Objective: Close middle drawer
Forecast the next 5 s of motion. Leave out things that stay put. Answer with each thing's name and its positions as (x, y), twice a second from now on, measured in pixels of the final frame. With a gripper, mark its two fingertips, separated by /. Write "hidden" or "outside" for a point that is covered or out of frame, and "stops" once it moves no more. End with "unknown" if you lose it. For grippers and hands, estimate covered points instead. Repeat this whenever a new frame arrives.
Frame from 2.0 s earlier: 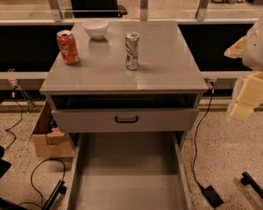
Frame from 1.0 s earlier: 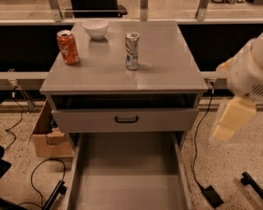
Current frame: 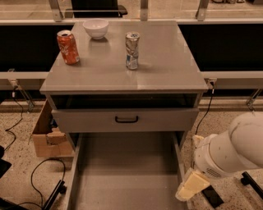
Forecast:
gray drawer with black handle: (128, 174) (128, 174) (128, 174) (128, 174) (128, 174) (128, 174) (128, 174) (128, 173) (127, 171) (128, 165) (128, 159)
robot gripper: (194, 137)/(179, 198) (193, 144)/(179, 198) (191, 166)/(182, 203) (181, 198)/(176, 208) outside outside outside outside outside outside (160, 202)/(158, 205)

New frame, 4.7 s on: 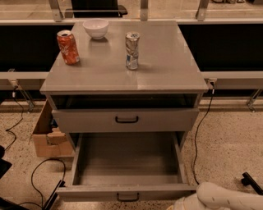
gray drawer with black handle: (128, 163) (128, 157) (128, 153) (127, 149) (127, 147) (127, 145) (127, 145) (127, 145) (127, 145) (127, 144) (127, 143)
robot gripper: (164, 208)/(161, 208) (158, 198)/(156, 203) (156, 187)/(154, 193) (157, 177)/(155, 183) (157, 169)/(156, 174) (157, 165)/(157, 168) (159, 162)/(160, 165) (161, 160)/(162, 164) (160, 160)/(160, 165) (160, 160)/(159, 166) (159, 161)/(157, 169)

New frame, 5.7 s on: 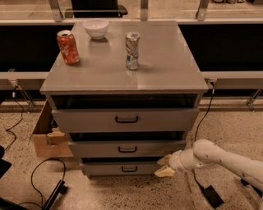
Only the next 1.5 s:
robot gripper: (157, 162)/(155, 174) (158, 159)/(156, 168) (168, 157)/(166, 164) (178, 156)/(177, 162)

